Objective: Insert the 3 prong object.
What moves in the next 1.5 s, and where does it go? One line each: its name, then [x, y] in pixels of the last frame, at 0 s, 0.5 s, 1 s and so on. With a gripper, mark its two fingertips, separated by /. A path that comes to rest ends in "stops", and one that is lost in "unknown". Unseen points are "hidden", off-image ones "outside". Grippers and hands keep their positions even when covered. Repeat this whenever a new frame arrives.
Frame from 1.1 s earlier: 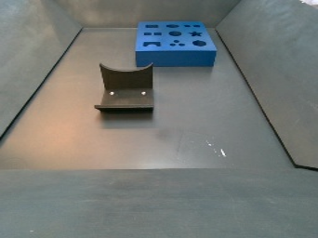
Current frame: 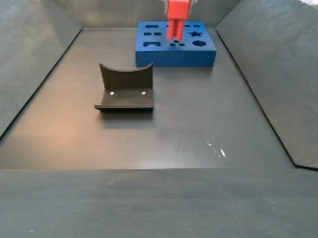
red three-prong peg: [177, 16] [178, 22] [179, 24] [182, 30]
robot gripper: [166, 14]/[190, 15] [167, 20]/[190, 21] [169, 22]/[192, 23] [171, 28]/[193, 29]

